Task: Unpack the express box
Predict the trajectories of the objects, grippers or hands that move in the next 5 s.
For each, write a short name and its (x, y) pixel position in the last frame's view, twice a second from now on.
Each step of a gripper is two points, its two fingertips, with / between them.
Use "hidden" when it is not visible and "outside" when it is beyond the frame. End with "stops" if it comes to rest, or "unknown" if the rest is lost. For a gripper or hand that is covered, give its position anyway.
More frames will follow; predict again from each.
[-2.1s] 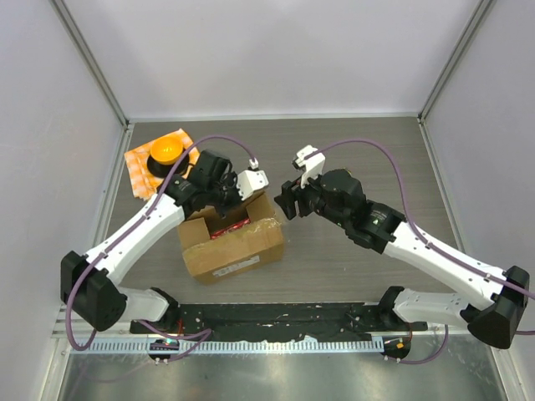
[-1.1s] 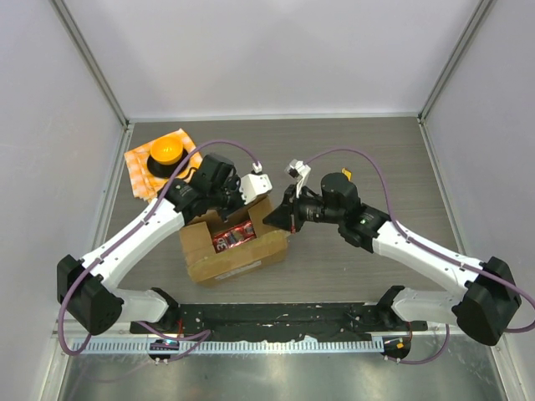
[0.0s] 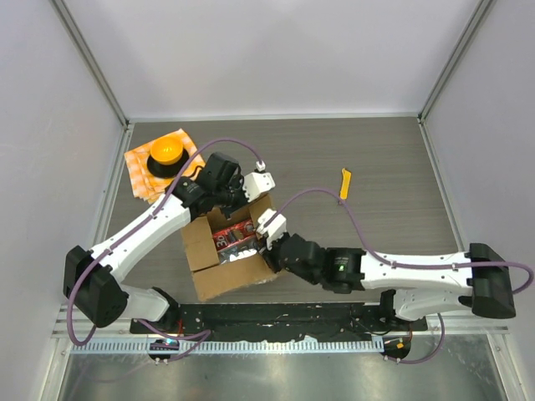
brown cardboard box: (232, 244) (232, 244) (232, 244) (232, 244) (234, 239) (241, 229) (247, 221) stops
red toothpaste carton: (234, 235) (234, 235) (234, 235) (234, 235) (238, 234) (245, 228) (250, 222) stops
red and silver toothpaste carton: (239, 251) (239, 251) (239, 251) (239, 251) (241, 248) (245, 243) (247, 237) stops
robot's left gripper: (242, 205)/(243, 206) (234, 187)/(247, 213) (217, 189)/(236, 217) (209, 203)/(224, 231) (247, 186)/(255, 210) (283, 190)/(285, 202) (267, 169)/(276, 200) (223, 181)/(234, 210) (219, 179)/(231, 208) (210, 165)/(223, 195) (196, 161)/(208, 191)
robot's right gripper: (256, 248)/(258, 246) (265, 236)/(282, 230) (272, 233)/(288, 231) (274, 234)/(288, 233) (275, 237)/(286, 236) (275, 239)/(289, 239) (277, 235)/(292, 237) stops

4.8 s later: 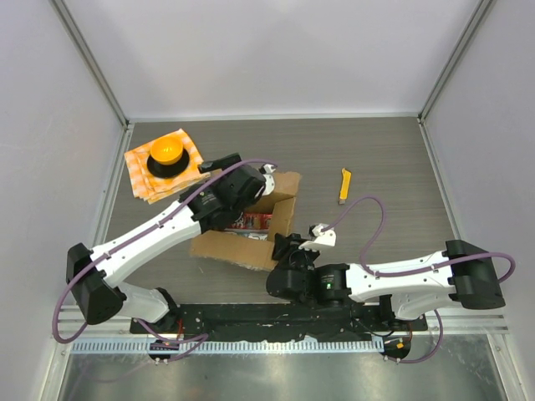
brown cardboard box: (246, 217) (245, 218) (244, 218) (244, 218) (243, 218) (242, 218) (242, 218) (243, 217) (238, 223) stops
red toothpaste carton: (248, 221) (247, 222) (246, 223) (246, 223) (246, 223) (246, 223) (246, 223) (245, 222) (241, 220) stops
red and silver toothpaste carton: (246, 236) (245, 237) (244, 237) (244, 237) (244, 237) (244, 237) (244, 237) (242, 236) (229, 234) (220, 232) (223, 232)
robot's left gripper: (205, 163)/(217, 193) (185, 157)/(199, 186) (180, 178)/(194, 206) (175, 190)/(198, 211) (170, 180)/(198, 198) (175, 170)/(204, 185) (187, 199)/(211, 212) (204, 206)/(205, 206) (203, 172)/(204, 173) (211, 180)/(212, 181) (218, 180)/(218, 181)
robot's right gripper: (279, 234)/(290, 237) (279, 235)/(290, 237) (279, 234)/(290, 237) (279, 234)/(290, 237) (279, 235)/(290, 237) (279, 235)/(290, 237) (279, 235)/(290, 237) (275, 237)/(286, 238) (266, 236)/(278, 231) (246, 267)/(261, 255) (240, 230)/(261, 215)

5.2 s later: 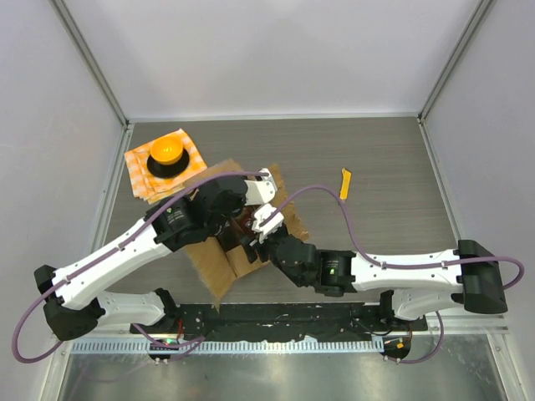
brown cardboard box: (237, 226) (242, 229) (248, 231) (251, 224) (248, 209) (249, 211) (254, 218) (246, 185) (240, 185) (245, 208) (247, 218)
red toothpaste carton: (239, 219) hidden (252, 226) hidden hidden hidden (263, 228) hidden hidden hidden hidden
red and silver toothpaste carton: (223, 232) (231, 231) hidden hidden hidden hidden (248, 239) hidden hidden hidden hidden
robot's left gripper: (220, 179)/(220, 180) (227, 183)/(227, 185) (228, 186)/(228, 188) (235, 182)/(236, 184) (238, 181)/(238, 182) (240, 184)/(241, 186) (243, 192)/(243, 194) (244, 173)/(244, 174) (237, 160)/(237, 161) (240, 186)/(241, 187) (245, 196)/(246, 198)
robot's right gripper: (239, 235)/(257, 220) (243, 243)/(258, 231) (235, 246)/(246, 239) (251, 258)/(257, 255) (252, 248)/(261, 242) (262, 247)/(273, 242) (268, 245)/(281, 240) (266, 226)/(282, 221) (278, 228)/(294, 225) (283, 232)/(298, 229) (276, 240)/(293, 235)

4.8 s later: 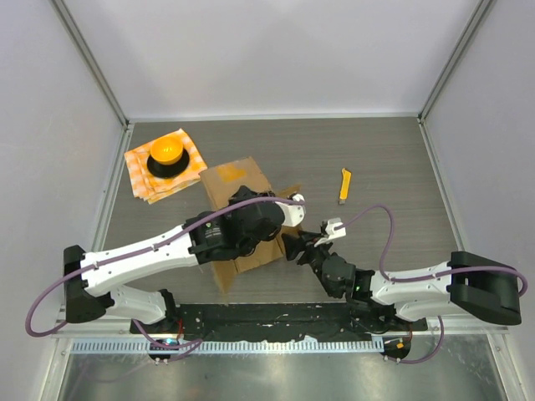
brown cardboard box: (247, 215) (247, 222) (251, 230) (251, 233) (251, 234) (253, 234) (246, 235) (239, 234) (233, 229) stops
red toothpaste carton: hidden hidden hidden hidden hidden hidden hidden hidden (254, 237) (258, 246) (258, 245)
robot's left gripper: (246, 191)/(247, 192) (247, 203)/(248, 205) (254, 209)/(255, 215) (258, 225)/(260, 239) (259, 226)/(261, 241) (263, 229)/(266, 245) (255, 238)/(257, 255) (275, 240)/(276, 254) (297, 253)/(297, 266) (264, 231)/(266, 243) (258, 225)/(261, 238)
robot's right gripper: (283, 234)/(299, 230) (276, 241)/(294, 235) (288, 244)/(300, 240) (284, 246)/(296, 243) (273, 262)/(297, 251) (267, 254)/(294, 244) (251, 247)/(278, 233) (263, 271)/(287, 254) (286, 267)/(311, 253) (279, 268)/(305, 251) (261, 253)/(284, 234)

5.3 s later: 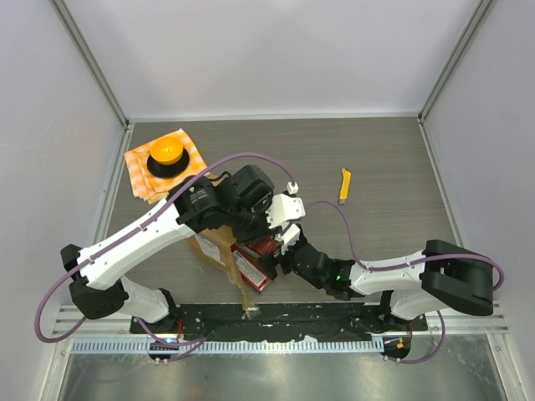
brown cardboard box: (229, 226) (231, 222) (234, 213) (244, 192) (260, 174) stops
red toothpaste carton: (258, 245) (261, 242) (268, 235) (293, 233) (324, 232) (329, 233) stops
red and silver toothpaste carton: (247, 266) (246, 262) (242, 251) (246, 231) (259, 213) (259, 213) (259, 213) hidden (271, 219) (316, 234) (358, 227)
robot's left gripper: (256, 226)/(259, 238) (255, 227)/(258, 240) (254, 227)/(257, 239) (240, 217)/(243, 226) (227, 211)/(231, 221) (223, 210)/(227, 220) (222, 212)/(227, 221) (223, 212)/(227, 222) (222, 212)/(226, 222) (220, 208)/(225, 218) (217, 205)/(222, 215)
robot's right gripper: (260, 257)/(281, 238) (253, 258)/(270, 239) (261, 255)/(272, 243) (301, 248)/(317, 242) (325, 252)/(344, 251) (320, 248)/(347, 250) (268, 232)/(297, 223) (257, 233)/(281, 223) (271, 239)/(284, 234) (305, 263)/(321, 263) (340, 251)/(355, 258)

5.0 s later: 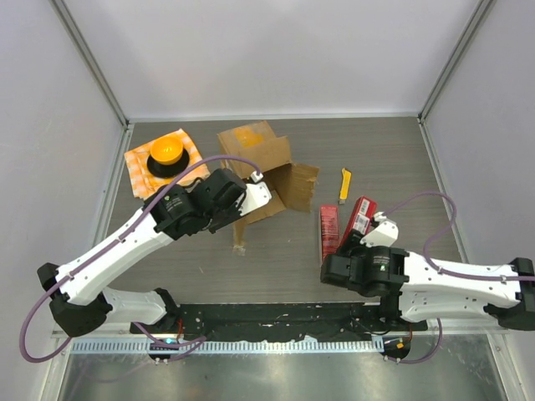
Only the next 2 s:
red and silver toothpaste carton: (356, 226) (373, 237) hidden hidden (374, 237)
robot's left gripper: (217, 205)/(222, 215) (213, 198)/(225, 221) (208, 193)/(228, 222) (210, 201)/(232, 226) (180, 213)/(206, 225)
robot's right gripper: (340, 250)/(355, 257) (341, 236)/(372, 247) (307, 224)/(340, 225) (292, 210)/(323, 208) (290, 222)/(320, 217)

